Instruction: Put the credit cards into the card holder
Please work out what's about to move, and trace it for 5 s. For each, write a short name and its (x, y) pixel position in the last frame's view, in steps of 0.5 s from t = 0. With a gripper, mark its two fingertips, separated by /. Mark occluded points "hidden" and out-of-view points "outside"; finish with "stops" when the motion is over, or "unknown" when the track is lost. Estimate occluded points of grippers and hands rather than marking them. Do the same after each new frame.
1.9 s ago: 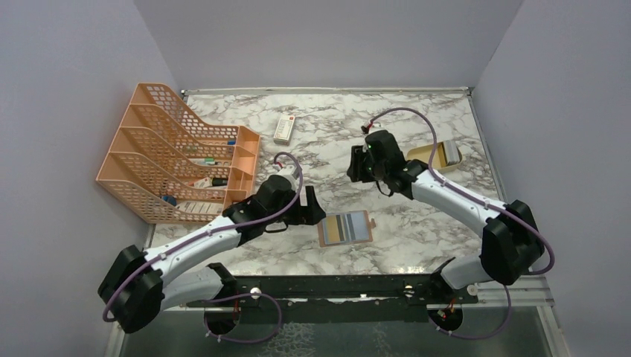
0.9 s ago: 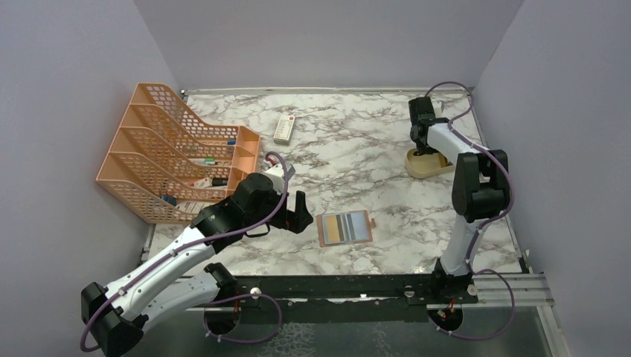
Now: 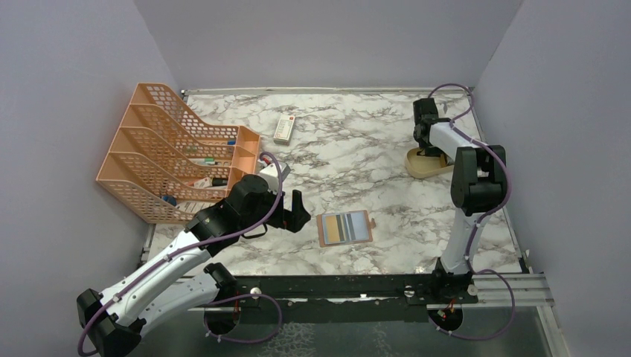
gold credit card with black stripe: hidden hidden hidden hidden (445, 155) (445, 151) (389, 149) (355, 176) (344, 193) (345, 190) (342, 195)
robot's left gripper: (284, 206)/(309, 216) (284, 206)/(309, 215) (283, 205)/(308, 215) (283, 205)/(308, 215) (283, 205)/(308, 215) (282, 204)/(307, 213) (289, 208)/(311, 211) (307, 197)/(325, 195) (320, 192)/(330, 187) (337, 186)/(338, 185) (336, 189)/(336, 189)
robot's right gripper: (442, 155)/(454, 153) (446, 154)/(454, 153) (447, 153)/(453, 152) (448, 150)/(452, 150) (451, 144)/(453, 144) (434, 133)/(436, 134) (386, 150)/(387, 150) (359, 181)/(359, 182) (354, 190)/(355, 190) stops

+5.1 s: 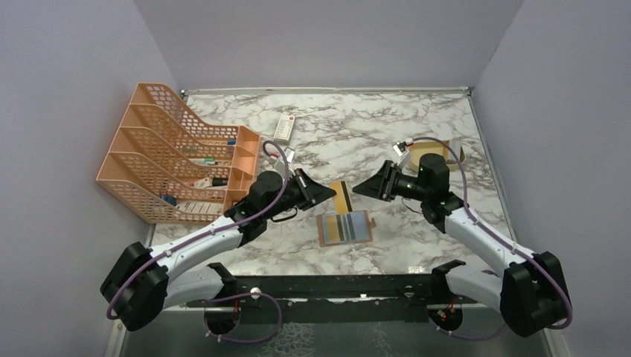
gold credit card with black stripe: (341, 196) (331, 214) (336, 223) (339, 225) stops
robot's left gripper: (335, 191)/(335, 191) (328, 207)/(328, 207) (334, 215)/(334, 215) (338, 217)/(338, 217) (337, 219)/(337, 219) (337, 221)/(337, 221) (337, 220)/(337, 220) (337, 219)/(337, 219) (338, 218)/(338, 218) (340, 219)/(340, 219) (337, 216)/(345, 214)
robot's right gripper: (354, 189)/(358, 190) (364, 206)/(375, 207) (357, 220)/(370, 219) (365, 221)/(372, 220) (366, 222)/(372, 222) (367, 222)/(372, 222) (368, 223)/(372, 223) (368, 224)/(372, 224) (367, 224)/(371, 224) (367, 224)/(371, 224) (366, 220)/(376, 220)

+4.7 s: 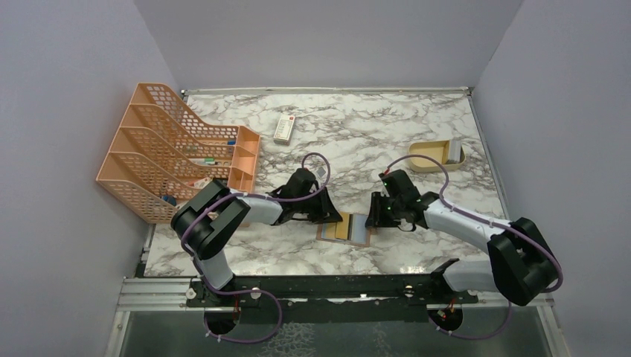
robot's left gripper: (340, 219)/(342, 218) (336, 217)/(345, 214) (335, 219)/(345, 216) (338, 223)/(348, 220) (340, 223)/(350, 221) (344, 222)/(354, 220) (347, 223)/(356, 221) (341, 220)/(353, 218) (342, 221)/(354, 219) (348, 226)/(359, 223) (347, 224)/(359, 222)

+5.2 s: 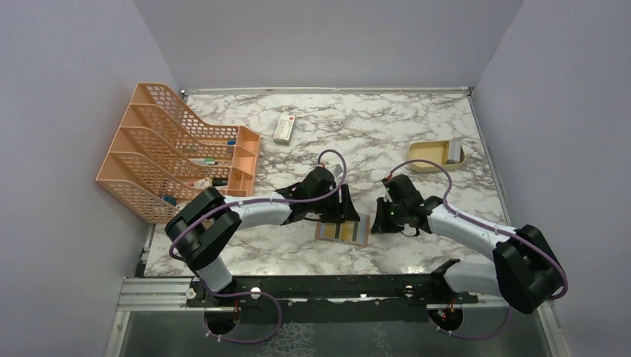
robot's left gripper: (346, 220)/(359, 218) (342, 223)/(355, 221) (345, 222)/(358, 220) (348, 226)/(361, 224) (344, 220)/(358, 218) (323, 214)/(339, 212) (313, 224)/(329, 219) (323, 222)/(337, 216) (343, 219)/(355, 215) (346, 222)/(355, 220) (341, 221)/(351, 219)
robot's right gripper: (372, 230)/(374, 231) (372, 230)/(374, 231) (372, 230)/(373, 230) (371, 231)/(373, 231) (372, 230)/(373, 230) (370, 227)/(373, 227) (371, 228)/(373, 228) (369, 229)/(370, 229) (364, 229)/(365, 229) (362, 223)/(366, 223) (363, 222)/(368, 222)

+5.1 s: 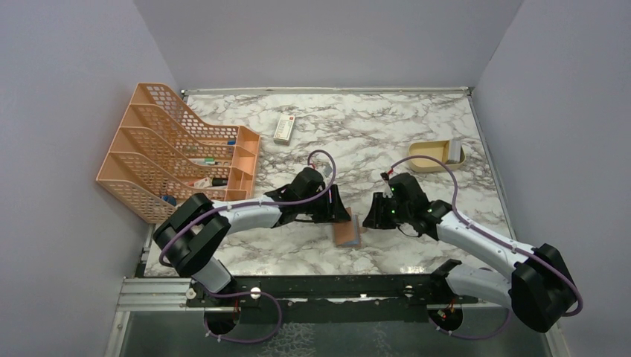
robot's right gripper: (364, 224)/(369, 224) (365, 225)/(368, 225) (361, 224)/(362, 224) (355, 228)/(356, 228) stops

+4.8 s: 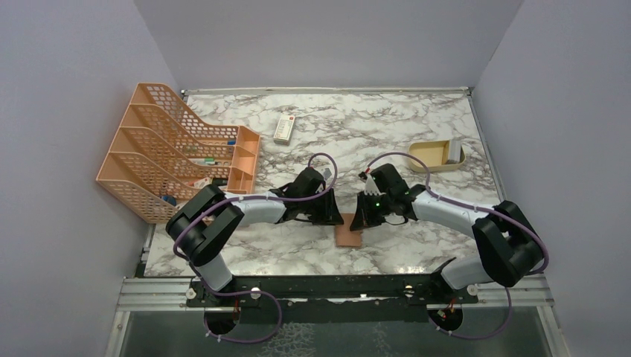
robot's left gripper: (336, 223)/(343, 222) (336, 223)/(343, 222) (336, 224)/(343, 223) (333, 215)/(341, 213) (335, 210)/(341, 209) (344, 221)/(348, 220) stops
robot's right gripper: (351, 228)/(352, 228) (350, 228)/(351, 228) (349, 230)/(350, 230) (343, 216)/(348, 216) (354, 220)/(360, 220) (357, 227)/(363, 227) (355, 225)/(361, 225) (354, 226)/(358, 226) stops

